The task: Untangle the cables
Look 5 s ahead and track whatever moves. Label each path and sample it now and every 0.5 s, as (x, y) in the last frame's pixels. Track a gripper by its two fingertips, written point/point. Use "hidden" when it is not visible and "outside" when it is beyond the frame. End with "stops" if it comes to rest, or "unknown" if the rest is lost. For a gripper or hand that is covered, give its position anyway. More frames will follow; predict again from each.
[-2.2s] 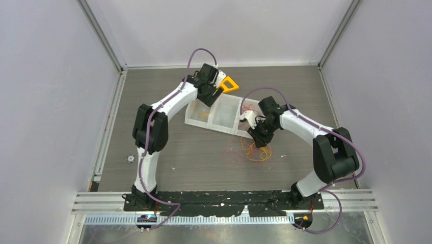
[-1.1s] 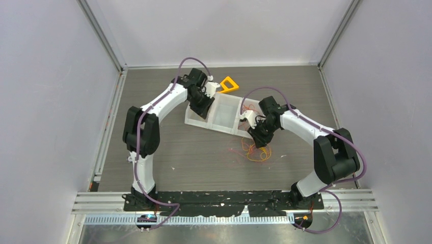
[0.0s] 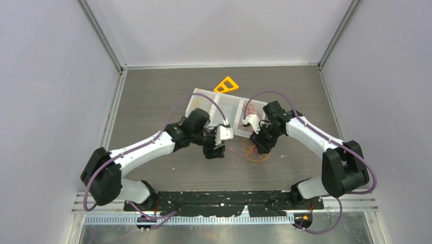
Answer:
thin pink cable: (247, 154) (247, 154) (248, 152) (248, 152) (248, 152) (248, 151) (242, 142) (225, 118) (219, 88) (201, 66) (183, 67)
thin pink cable: (255, 154) (255, 154) (255, 154) (255, 154) (255, 154) (255, 154) (255, 155) (254, 160) stops
robot's left gripper: (223, 143)/(224, 155) (245, 148)/(243, 155) (246, 148)/(243, 155) (245, 153)/(242, 159) (245, 154)/(243, 159) (241, 153)/(241, 154) (229, 138)/(228, 139) (203, 93)/(203, 94) (196, 40)/(197, 42) outside/(165, 0) outside
robot's right gripper: (259, 153)/(263, 146) (261, 152)/(265, 147) (261, 153)/(264, 147) (260, 153)/(264, 147) (261, 153)/(265, 148) (261, 153)/(264, 148) (262, 153)/(266, 147) (264, 153)/(267, 148) (263, 154)/(268, 148) (264, 158)/(271, 147) (265, 159)/(272, 147)

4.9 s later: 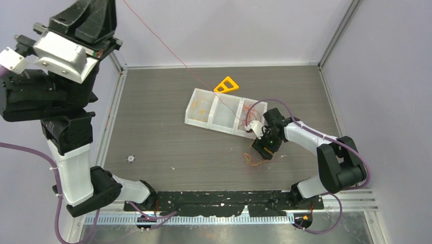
thin pink cable: (186, 66) (186, 75) (191, 85) (190, 90) (188, 92) (194, 95) (208, 95) (219, 96) (225, 100) (230, 98) (234, 92)
robot's left gripper: outside outside (144, 5)/(145, 6) (145, 4)/(147, 5) (149, 7)/(150, 8) (156, 29)/(157, 30) (193, 84)/(193, 85) (222, 83)/(223, 84) (228, 88)/(228, 88) (222, 100)/(222, 101) (234, 113)/(235, 114)
robot's right gripper: (265, 158)/(271, 147) (266, 161)/(274, 148) (261, 149)/(268, 131) (240, 150)/(242, 132) (241, 167)/(240, 154) (228, 127)/(228, 127) (230, 110)/(230, 109) (223, 99)/(223, 99) (224, 96)/(225, 95) (231, 88)/(231, 88) (233, 71)/(233, 71)

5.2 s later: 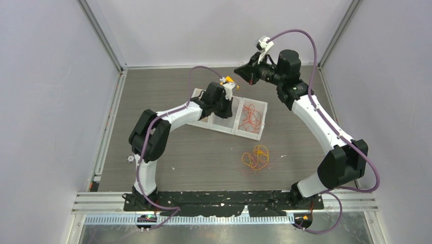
thin pink cable: (236, 90) (233, 97) (230, 104) (228, 109) (227, 112) stops
robot's left gripper: (232, 114)/(232, 114) (225, 106)/(237, 111) (199, 107)/(212, 112) (181, 104)/(194, 106) (180, 105)/(193, 108) (179, 105)/(192, 108) (179, 105)/(192, 107) (178, 103)/(191, 107) (178, 103)/(191, 106) (176, 102)/(190, 106) (181, 96)/(192, 98)
robot's right gripper: (234, 71)/(234, 71) (233, 71)/(233, 71) (219, 79)/(220, 79) (212, 95)/(212, 95) (222, 103)/(222, 103) (219, 110)/(219, 110) (222, 114)/(223, 113) (218, 107)/(223, 101) (228, 99)/(236, 92) (235, 101)/(240, 97) (229, 108)/(231, 106)

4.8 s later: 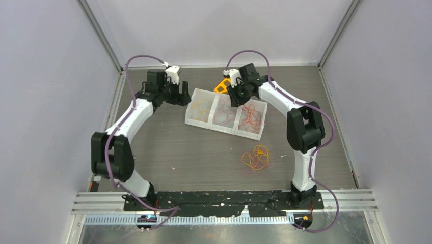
yellow cable: (257, 158) (257, 158) (257, 158) (253, 156) (241, 150) (229, 144) (232, 138) (265, 115) (271, 110) stops
thin pink cable: (254, 162) (254, 162) (254, 162) (251, 162) (245, 160) (240, 157) (240, 158) (239, 159) (239, 159) (236, 146) (233, 129)
thin pink cable: (259, 159) (259, 159) (259, 159) (255, 157) (244, 149) (234, 139) (236, 132) (262, 116) (268, 113) stops
robot's left gripper: (177, 96)/(191, 99) (188, 107)/(193, 108) (185, 112)/(198, 114) (171, 97)/(187, 105) (195, 128)/(202, 144) (210, 142)/(212, 156) (208, 143)/(210, 163) (232, 157)/(229, 177) (244, 151)/(242, 171) (235, 165)/(235, 165) (237, 116)/(237, 116)
robot's right gripper: (231, 106)/(235, 104) (226, 107)/(231, 102) (250, 142)/(254, 132) (260, 162)/(263, 151) (244, 141)/(244, 140) (234, 139)/(234, 138) (235, 134)/(235, 134) (267, 116)/(267, 115) (276, 110)/(276, 110) stops

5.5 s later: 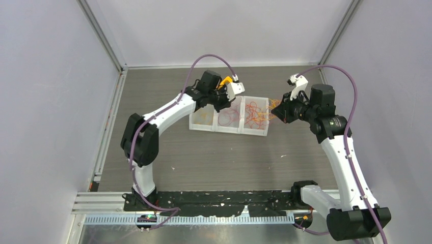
yellow cable: (269, 111) (252, 120) (239, 128) (236, 133) (234, 136) (234, 137) (229, 130) (215, 150) (215, 145) (217, 140) (217, 147)
thin pink cable: (266, 114) (252, 121) (240, 128) (239, 132) (238, 134) (237, 130) (236, 128) (227, 135) (224, 129) stops
robot's left gripper: (231, 106)/(231, 106) (219, 102)/(223, 121) (227, 132)/(229, 147) (228, 128)/(231, 143) (234, 132)/(234, 133) (216, 108)/(217, 109) (197, 88)/(198, 89) (223, 118)/(224, 127) (190, 120)/(197, 135) (207, 131)/(209, 146) (219, 132)/(219, 133)
robot's right gripper: (273, 111)/(273, 111) (261, 117)/(261, 117) (242, 126)/(243, 126) (240, 130)/(240, 129) (240, 134)/(240, 133) (240, 136)/(241, 136) (243, 136)/(243, 135) (232, 135)/(233, 134) (228, 126)/(228, 126) stops

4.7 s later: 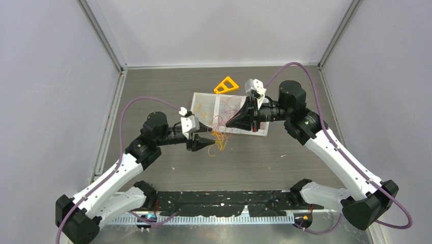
yellow cable: (218, 141) (217, 151) (216, 146) (214, 150) (207, 150) (194, 141) (190, 121) (196, 110) (201, 105) (203, 110) (204, 110)
thin pink cable: (222, 125) (227, 127) (229, 129) (231, 138) (237, 142) (249, 149) (257, 157) (257, 153) (255, 148) (247, 139) (241, 131)
robot's left gripper: (213, 130)/(215, 141) (220, 131)/(220, 132) (218, 129)/(218, 129) (218, 138)/(218, 138) (199, 148)/(199, 149) (187, 126)/(188, 126) (183, 104)/(183, 105) (191, 89)/(191, 89) (198, 88)/(199, 88) (195, 96)/(203, 100) (204, 119)/(207, 138)
robot's right gripper: (226, 124)/(226, 124) (230, 126)/(230, 123) (228, 142)/(230, 121) (224, 133)/(225, 133) (242, 132)/(242, 132) (254, 146)/(254, 145) (263, 159)/(263, 158) (261, 154)/(261, 154) (259, 144)/(259, 143) (252, 133)/(252, 132) (239, 122)/(239, 121)

